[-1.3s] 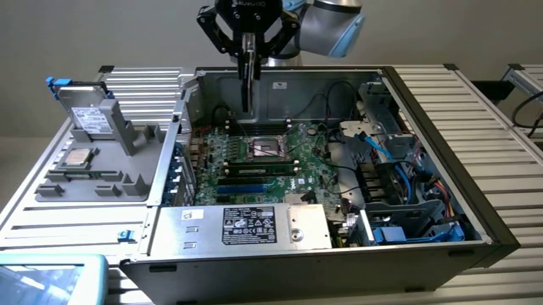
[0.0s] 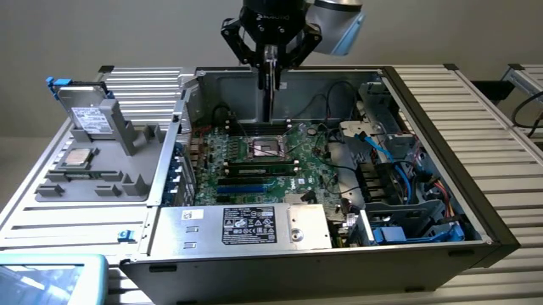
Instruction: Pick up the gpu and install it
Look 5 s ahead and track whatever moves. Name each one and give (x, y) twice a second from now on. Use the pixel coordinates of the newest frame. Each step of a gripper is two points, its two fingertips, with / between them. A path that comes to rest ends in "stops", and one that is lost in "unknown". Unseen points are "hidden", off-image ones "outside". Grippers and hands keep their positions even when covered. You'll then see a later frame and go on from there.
green and black graphics card: (268, 85) (274, 87) (280, 88) (286, 90) (287, 91) (286, 91) stops
gripper: (274, 85)/(262, 84) (283, 88)/(270, 88) (292, 91)/(280, 90) (292, 91)/(280, 90) (292, 91)/(280, 91) (291, 91)/(279, 91) (290, 91)/(278, 91) (289, 91)/(277, 92) stops

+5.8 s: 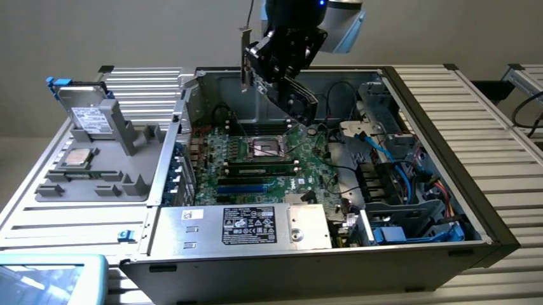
gripper: (284, 92)/(274, 96) (283, 92)/(274, 97) (282, 93)/(274, 98) (281, 93)/(274, 99) (281, 94)/(275, 100) (281, 95)/(276, 101) (282, 96)/(278, 103) (283, 97)/(280, 104) (284, 98)/(282, 105) stops

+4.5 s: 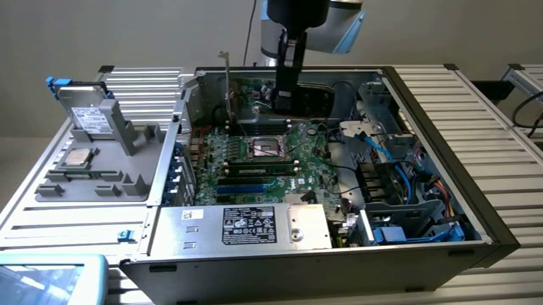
green and black graphics card: (279, 97) (280, 98) (281, 99) (282, 100) (282, 101) (276, 102) (270, 104) (263, 104) (256, 105) (249, 105) (248, 107)
gripper: (285, 99)/(283, 106) (286, 100)/(285, 107) (286, 101)/(287, 108) (286, 101)/(287, 108) (286, 103)/(287, 110) (284, 104)/(285, 111) (275, 105)/(275, 112) (266, 106)/(266, 113) (258, 106)/(258, 113) (255, 107)/(255, 114) (253, 109)/(253, 116)

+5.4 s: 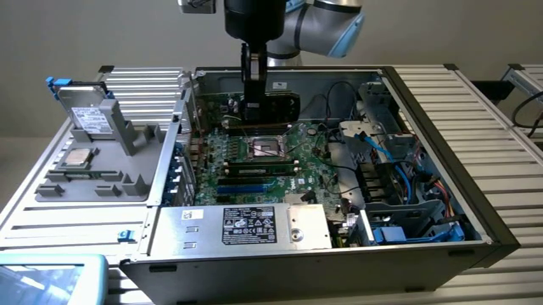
green and black graphics card: (247, 108) (247, 112) (246, 117) (245, 122) (245, 128) (245, 135) (244, 142) (243, 148) (243, 150) (243, 153) (242, 156)
gripper: (253, 110)/(253, 117) (253, 113)/(253, 121) (251, 118)/(251, 126) (250, 123)/(250, 131) (250, 129)/(250, 136) (249, 134)/(249, 142) (249, 142)/(249, 150) (248, 148)/(248, 156) (248, 149)/(248, 158) stops

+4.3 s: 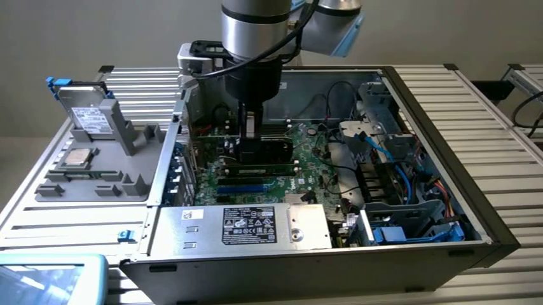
green and black graphics card: (243, 152) (243, 155) (242, 158) (241, 161) (240, 165) (238, 168) (237, 171) (237, 173) stops
gripper: (248, 149)/(248, 158) (248, 152)/(248, 160) (247, 156)/(247, 164) (247, 160)/(247, 168) (246, 163)/(245, 172) (245, 166)/(245, 175) (244, 169)/(244, 178) (243, 171)/(243, 180) stops

